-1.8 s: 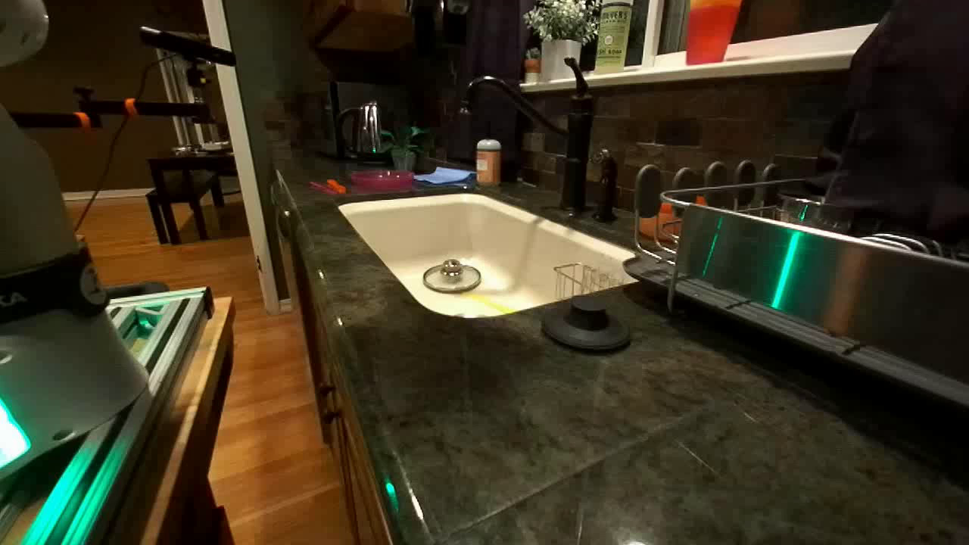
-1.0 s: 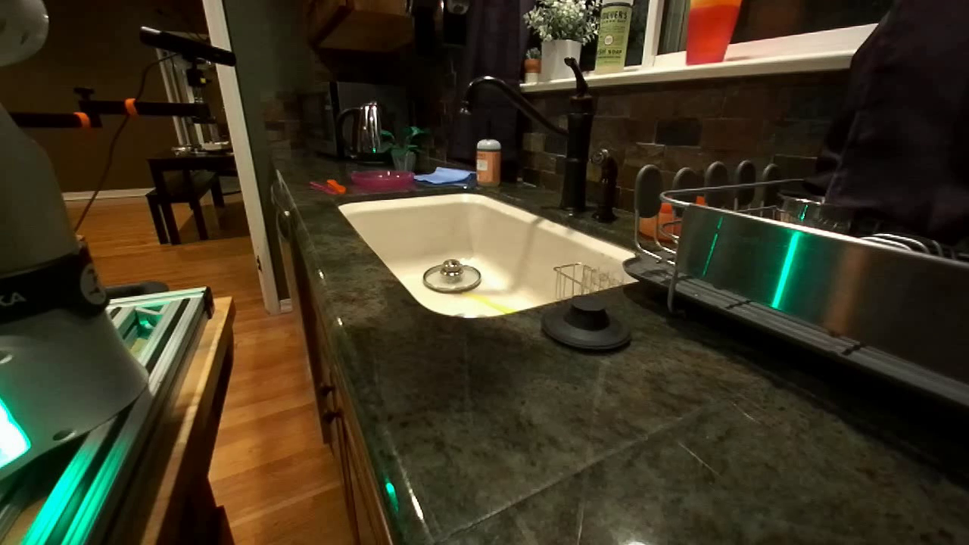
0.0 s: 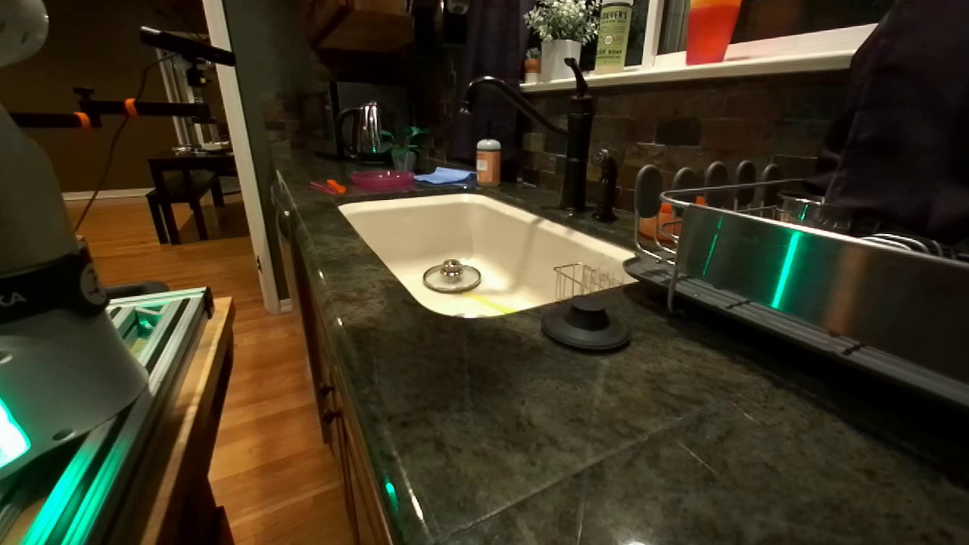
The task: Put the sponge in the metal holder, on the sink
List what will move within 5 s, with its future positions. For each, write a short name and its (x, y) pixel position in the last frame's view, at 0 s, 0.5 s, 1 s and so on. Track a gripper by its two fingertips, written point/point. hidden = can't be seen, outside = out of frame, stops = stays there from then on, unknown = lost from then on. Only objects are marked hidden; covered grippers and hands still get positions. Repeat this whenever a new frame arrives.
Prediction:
gripper: (456, 46)/(427, 59) (456, 46)/(427, 59) (456, 46)/(427, 59) (476, 74)/(446, 82) (485, 93)/(455, 98) (502, 119)/(478, 122) (480, 177)/(466, 174) (477, 194)/(465, 189) (488, 235)/(475, 223) (512, 277)/(493, 258) (507, 289)/(489, 270)

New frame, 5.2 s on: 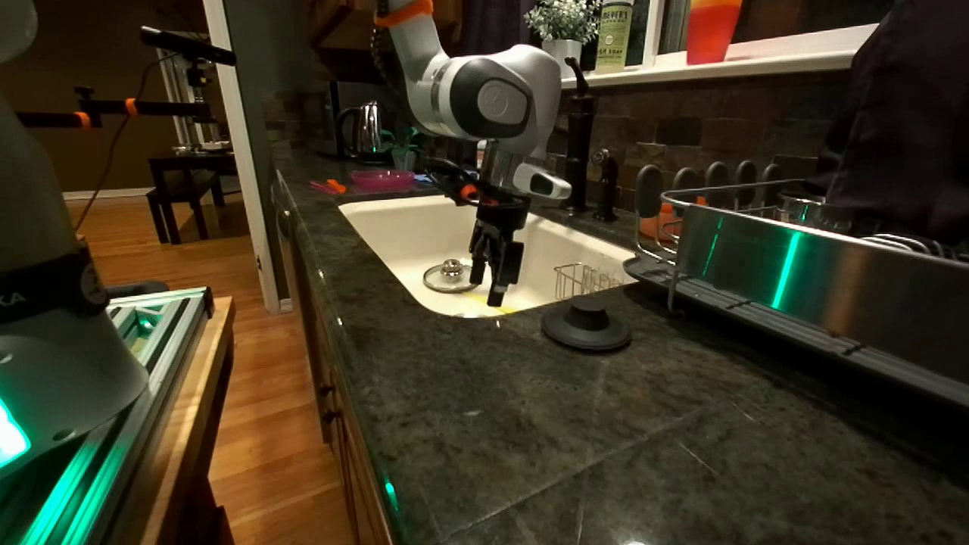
gripper: (495, 305)/(476, 284) (494, 330)/(474, 308) (508, 341)/(488, 322) (507, 347)/(500, 341) (507, 343)/(507, 343) (509, 319)/(508, 319) (500, 320)/(489, 312) (503, 332)/(481, 319) (512, 341)/(496, 334) (512, 336)/(509, 335) (524, 311)/(522, 310)

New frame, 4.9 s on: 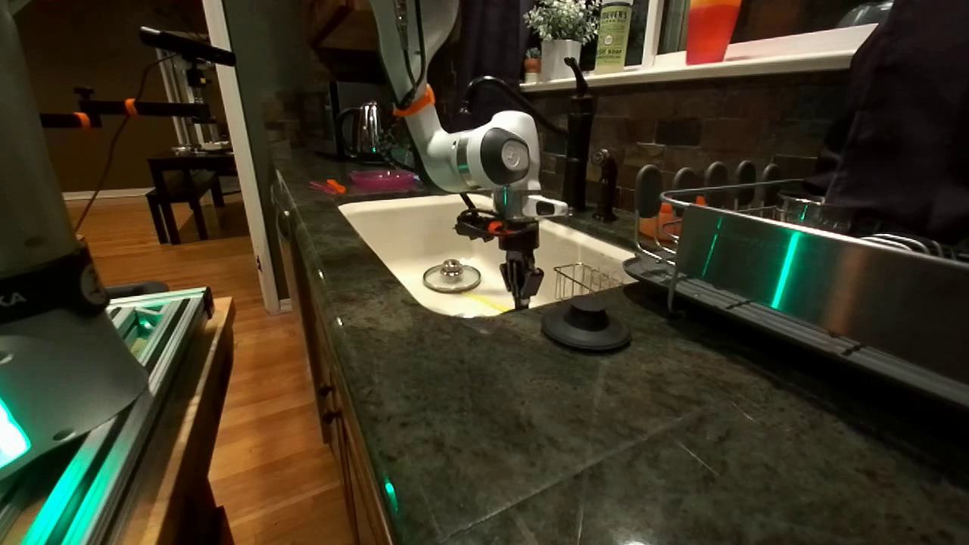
green and yellow sponge: hidden (507, 272) (537, 254) (580, 229) (588, 231) (595, 234) (606, 242) (600, 265) stops
gripper: (524, 316)/(522, 315) (522, 277)/(521, 277) (561, 229)/(561, 228) (594, 202)/(593, 201) (596, 201)/(595, 200) (601, 208)/(600, 207) (614, 213)/(612, 211) (608, 213)/(596, 204) (586, 225)/(576, 212) (563, 226)/(560, 219) (537, 196)/(537, 201)

